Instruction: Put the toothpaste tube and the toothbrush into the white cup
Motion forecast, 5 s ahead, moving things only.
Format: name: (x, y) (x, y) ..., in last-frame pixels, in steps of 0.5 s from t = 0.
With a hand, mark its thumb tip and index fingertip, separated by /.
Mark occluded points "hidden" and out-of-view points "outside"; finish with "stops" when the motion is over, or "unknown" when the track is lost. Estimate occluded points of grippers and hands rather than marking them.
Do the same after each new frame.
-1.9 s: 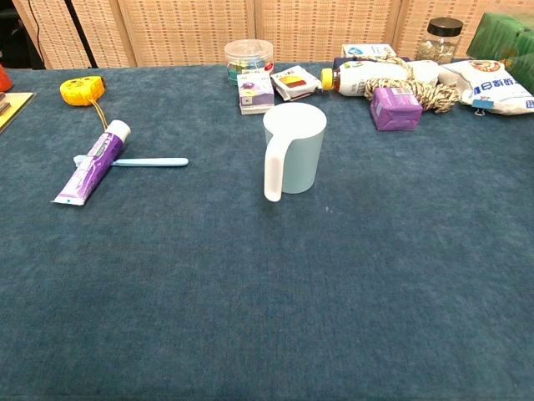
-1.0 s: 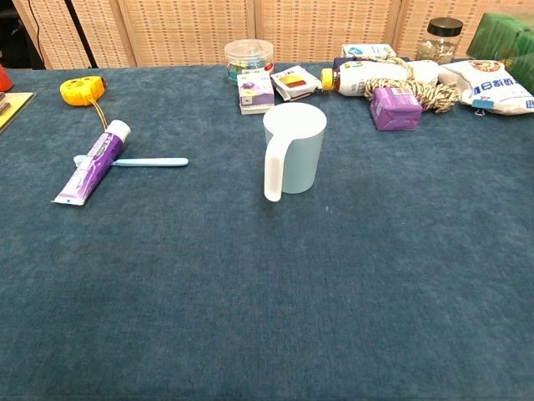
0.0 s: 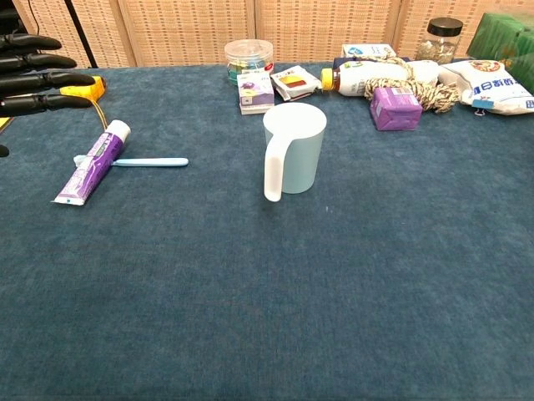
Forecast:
purple toothpaste tube: (94, 164) (94, 164) (94, 164) (98, 164) (107, 165) (107, 163) (101, 146) (83, 70) (86, 12) (147, 6) (235, 25)
five-fingered robot hand: (7, 151)/(90, 103) (27, 164)/(116, 136) (50, 175)/(138, 156) (70, 180)/(152, 168) (88, 182)/(145, 179) (90, 181)/(135, 181) (88, 168)/(125, 163) (73, 87)/(105, 68) outside outside (228, 3)/(260, 0)

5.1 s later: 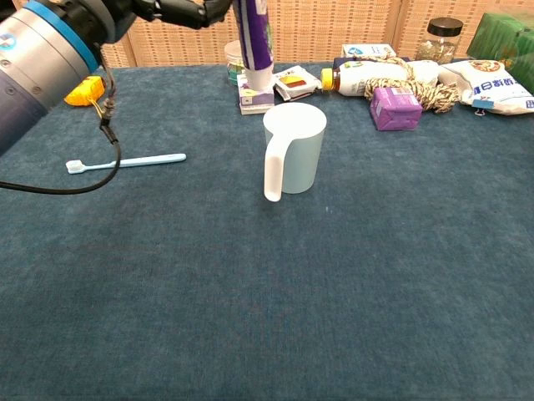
purple toothpaste tube: (253, 29) (288, 60) (293, 87) (292, 109) (301, 118) (306, 121) stops
five-fingered robot hand: (228, 3)/(260, 0) (276, 45)/(300, 20) (287, 79)/(308, 57) (285, 97)/(304, 73) (263, 93)/(286, 44) (174, 80)/(195, 11) (118, 133)/(139, 86) (98, 157)/(115, 132) (103, 162)/(116, 148) (114, 166)/(124, 155) (120, 168)/(127, 158)

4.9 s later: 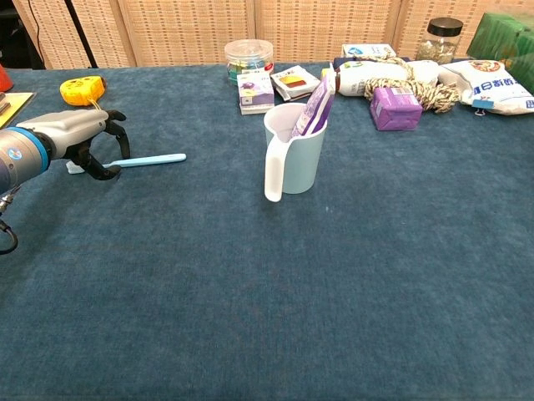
light blue toothbrush: (126, 163) (126, 163) (126, 163) (125, 160) (120, 146) (113, 93) (155, 32) (217, 31) (257, 47) (283, 65) (289, 74)
five-fingered robot hand: (119, 168)/(127, 158) (123, 168)/(128, 159) (126, 168)/(129, 159) (124, 165)/(129, 156) (120, 151)/(124, 141) (109, 99)/(115, 87) (147, 36)/(156, 24) (208, 30)/(220, 20) (248, 43)/(262, 36) (275, 60)/(289, 54) (282, 73)/(296, 68)

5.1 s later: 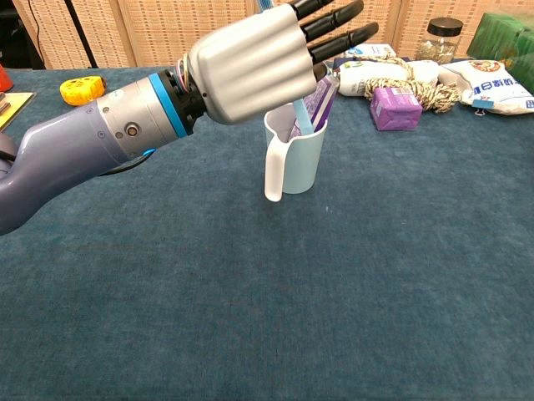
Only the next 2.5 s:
light blue toothbrush: (290, 75) (297, 86) (284, 132) stops
five-fingered robot hand: (282, 75)/(296, 70) (290, 88)/(305, 84) (296, 94)/(366, 98) (284, 63)/(371, 30) (159, 36)/(196, 0) outside

